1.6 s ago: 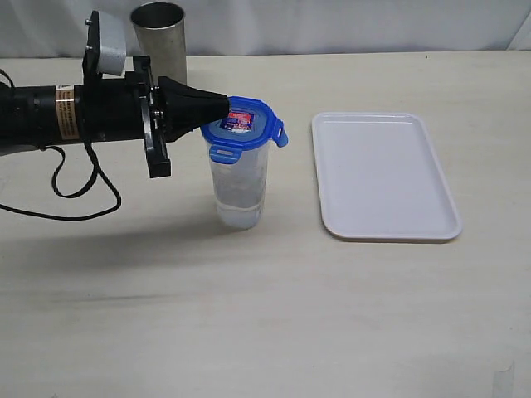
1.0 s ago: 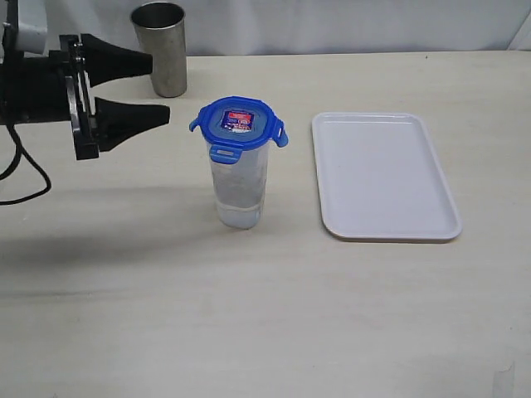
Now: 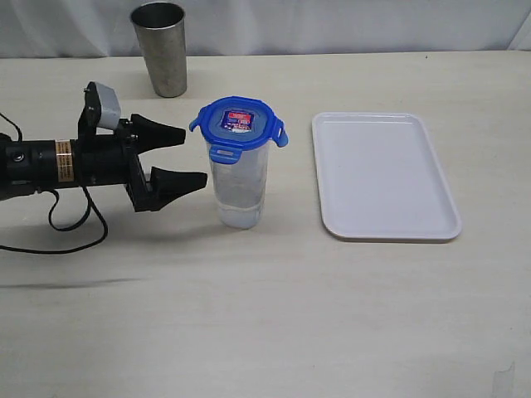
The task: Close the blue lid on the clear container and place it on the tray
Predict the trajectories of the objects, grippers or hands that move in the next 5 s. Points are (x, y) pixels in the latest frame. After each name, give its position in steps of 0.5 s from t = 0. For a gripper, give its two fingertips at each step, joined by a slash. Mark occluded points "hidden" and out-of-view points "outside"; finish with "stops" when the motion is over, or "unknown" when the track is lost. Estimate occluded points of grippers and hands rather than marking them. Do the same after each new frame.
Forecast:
robot's left gripper: (186, 138)/(206, 180) (193, 144)/(207, 191) (205, 149)/(216, 203) (220, 151)/(231, 203) (252, 154)/(263, 208) (254, 153)/(266, 207) (254, 153)/(266, 207) (254, 154)/(265, 195) stops

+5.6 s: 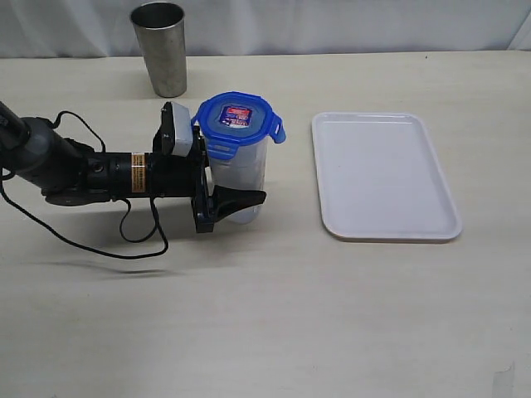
robot's right gripper: outside outside (314, 22)/(333, 1) (224, 106)/(235, 78) (222, 136)/(232, 111) (225, 148)/(233, 121) (228, 156)/(234, 127) (227, 158)/(232, 128) (231, 158)/(233, 123) (229, 155)/(239, 118) (265, 97)/(295, 91)

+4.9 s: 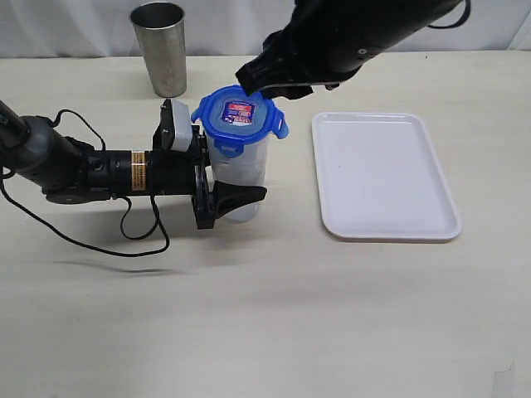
clear container with blue lid: (239, 150) (236, 149) (231, 147) (225, 144) (230, 148) (237, 156) (237, 162) (238, 169) (237, 170) (234, 172) (231, 170)
robot's left gripper: (255, 153)/(266, 193) (255, 153)/(266, 193) (254, 153)/(265, 192) (246, 148)/(259, 185) (249, 151)/(260, 189) (259, 158)/(265, 204) (262, 160)/(265, 210) (264, 164)/(263, 216) (264, 164)/(263, 217) stops
robot's right gripper: (259, 86)/(289, 74) (261, 129)/(288, 128) (245, 119)/(272, 122) (225, 119)/(247, 125) (230, 117)/(258, 112) (248, 69)/(278, 42) (263, 117)/(282, 80) (251, 133)/(269, 102) (238, 150)/(251, 121) (235, 158)/(244, 142) (227, 166)/(236, 152)

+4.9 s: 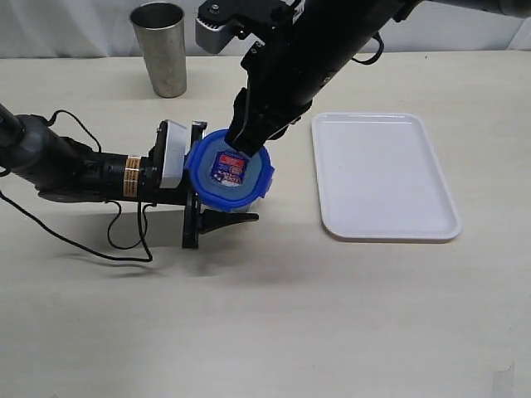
clear container with blue lid: (231, 172) (234, 165) (238, 158) (239, 150) (238, 145) (237, 146) (238, 146) (239, 145) (240, 143) (240, 141) (242, 139)
robot's left gripper: (262, 165)/(260, 218) (262, 174)/(257, 232) (254, 159)/(262, 202) (252, 160)/(262, 195) (243, 154)/(254, 190) (241, 157)/(253, 192) (240, 158)/(252, 193) (240, 157)/(252, 190) (236, 153)/(249, 185) stops
robot's right gripper: (229, 163)/(238, 149) (217, 191)/(225, 178) (257, 127)/(267, 112) (245, 99)/(263, 82) (231, 72)/(255, 62) (216, 69)/(246, 52) (200, 103)/(232, 87) (202, 102)/(224, 90) (200, 103)/(220, 90) (225, 108)/(242, 91) (206, 65)/(231, 46)

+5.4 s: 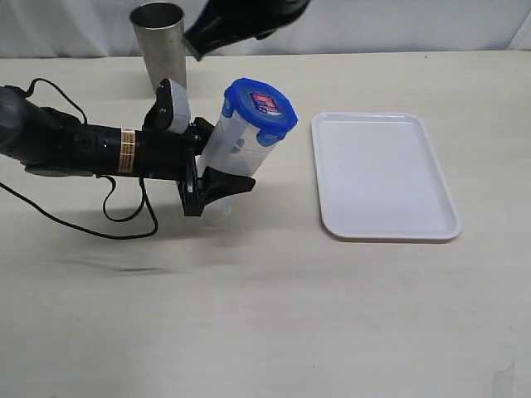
clear container with blue lid: (244, 138) (239, 135) (235, 133) stops
robot's left gripper: (245, 148)/(254, 185) (254, 142)/(260, 182) stops
robot's right gripper: (251, 20)/(255, 18) (311, 107)/(314, 106) (282, 87)/(285, 85) (380, 16)/(384, 14) (510, 75)/(515, 73) (526, 112)/(529, 109) (525, 113)/(529, 111) (502, 146)/(506, 144) (485, 209)/(489, 207) outside outside

